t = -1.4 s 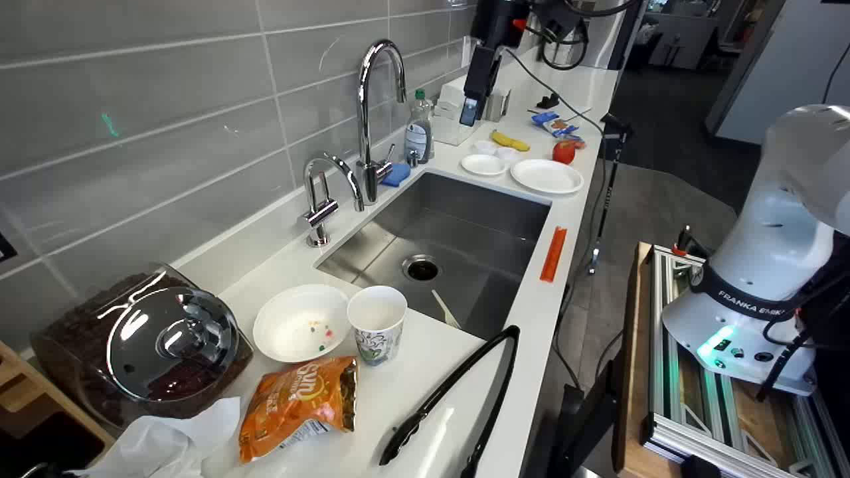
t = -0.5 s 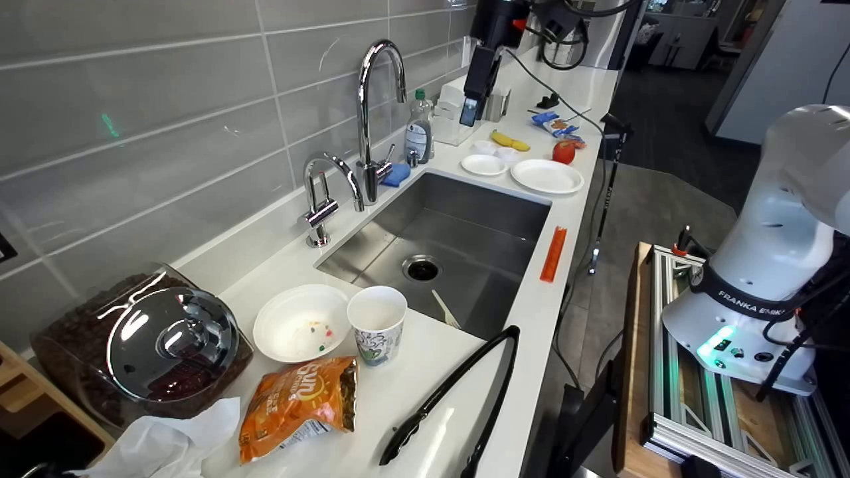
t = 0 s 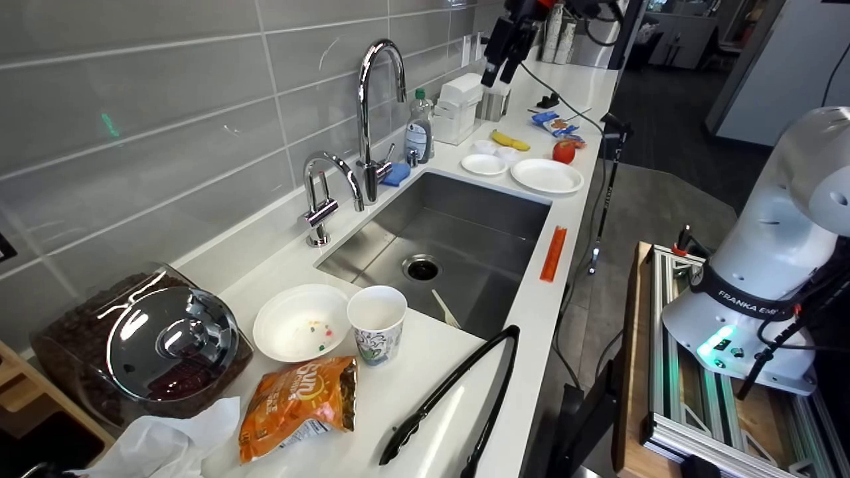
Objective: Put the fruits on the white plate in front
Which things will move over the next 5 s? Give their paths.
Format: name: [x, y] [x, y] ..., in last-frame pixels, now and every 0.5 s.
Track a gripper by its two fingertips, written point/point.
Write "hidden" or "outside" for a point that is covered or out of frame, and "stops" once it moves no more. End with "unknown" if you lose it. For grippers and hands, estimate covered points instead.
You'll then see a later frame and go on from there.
gripper: [503, 82]/[486, 85] [551, 70]/[529, 71] [555, 63]/[531, 66] [563, 63]/[537, 66] [548, 74]/[526, 76] [546, 76]/[525, 78] [543, 73]/[520, 76] [527, 85]/[507, 89] [529, 93]/[510, 98] [526, 93]/[508, 98] [523, 103]/[506, 109]

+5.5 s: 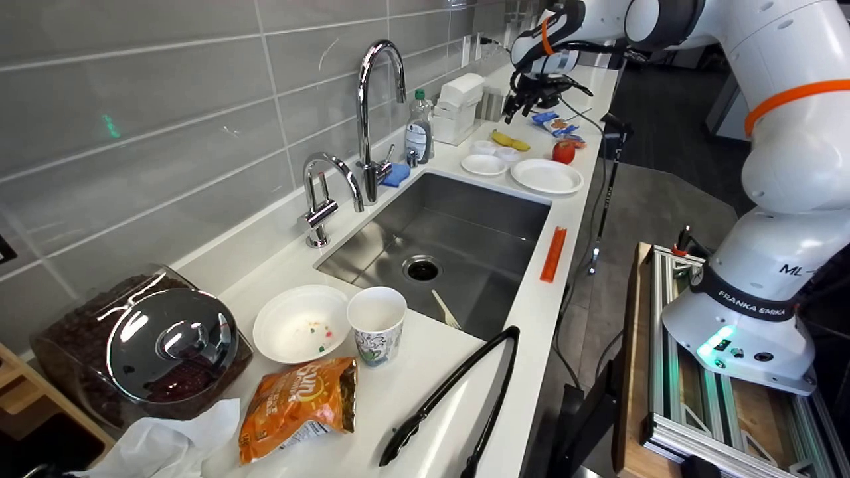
gripper: [523, 114]/[507, 121] [522, 125]/[507, 132] [520, 133]/[505, 141] [517, 136]/[504, 143] [515, 137]/[502, 143] [514, 138]/[507, 141] [513, 138]/[506, 141] [511, 137]/[507, 139] [510, 136]/[505, 138] [512, 129]/[506, 131] [514, 129]/[500, 134]

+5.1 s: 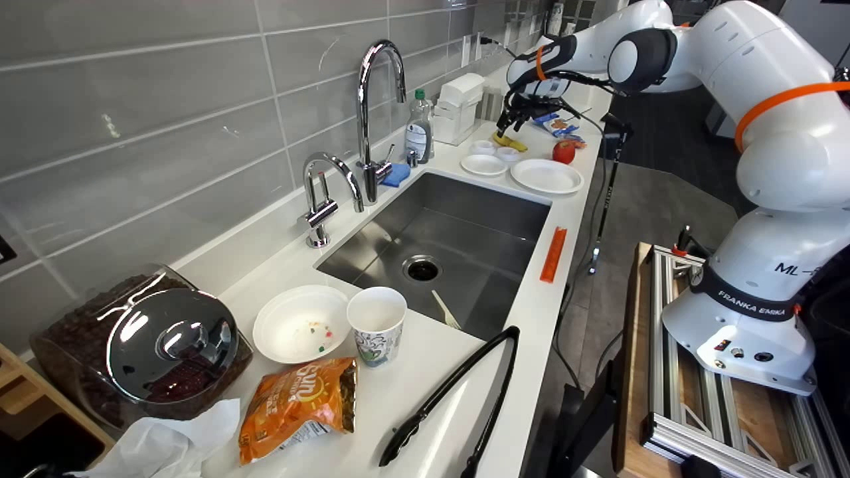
yellow banana: [510, 141] [510, 141] [510, 141] [509, 141] [509, 140] [511, 134] [517, 129] [525, 134] [533, 142] [547, 150] [551, 157]
gripper: [515, 130]/[499, 135] [515, 135]/[500, 141] [514, 140]/[502, 144] [513, 142]/[502, 145] [510, 142]/[505, 144] [511, 134]/[505, 136] [518, 130]/[513, 132] [527, 135]/[522, 137] [533, 143]/[529, 145] [549, 151]/[545, 153] [559, 160]/[556, 163]

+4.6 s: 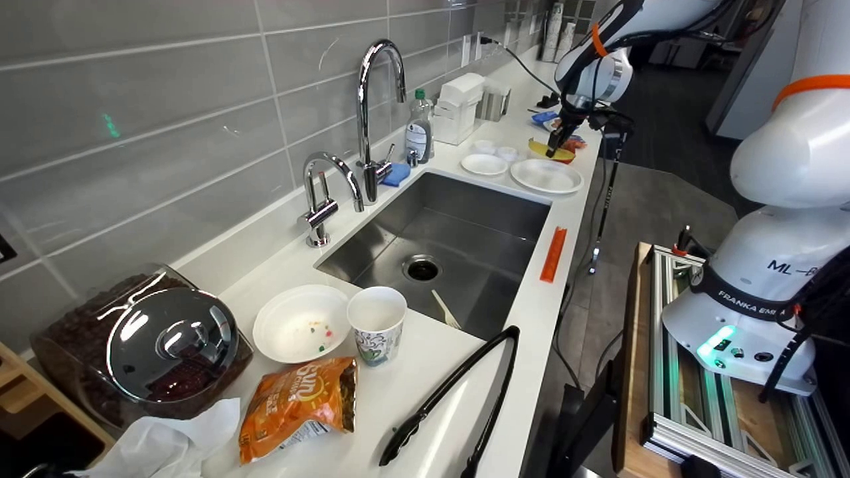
yellow banana: [550, 151] [552, 158] [553, 165] stops
gripper: [552, 153]/[548, 155] [560, 162]/[557, 165] [557, 162]/[552, 166] [561, 147]/[549, 154] [570, 127]/[553, 131] [571, 130]/[550, 133] [573, 137]/[550, 141] [574, 144]/[552, 148] [571, 148]/[552, 151] [570, 146]/[552, 149] [572, 133]/[556, 138]

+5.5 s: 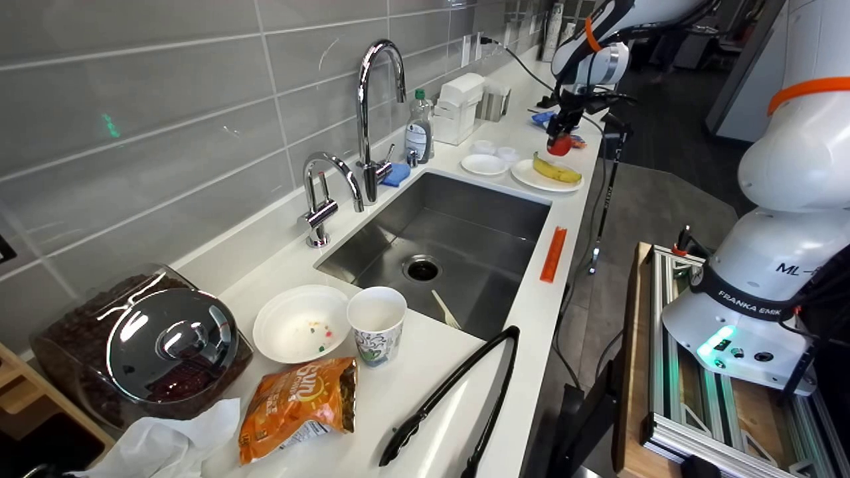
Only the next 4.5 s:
red apple: [559, 145] [551, 150] [546, 153] [544, 160] [542, 167] stops
gripper: [563, 138]/[550, 144] [553, 143]/[543, 150] [547, 145]/[538, 153] [546, 149]/[538, 157] [545, 160]/[538, 169] [540, 161]/[534, 173] [538, 155]/[532, 168] [545, 148]/[538, 158] [554, 138]/[547, 148] [565, 134]/[557, 144]

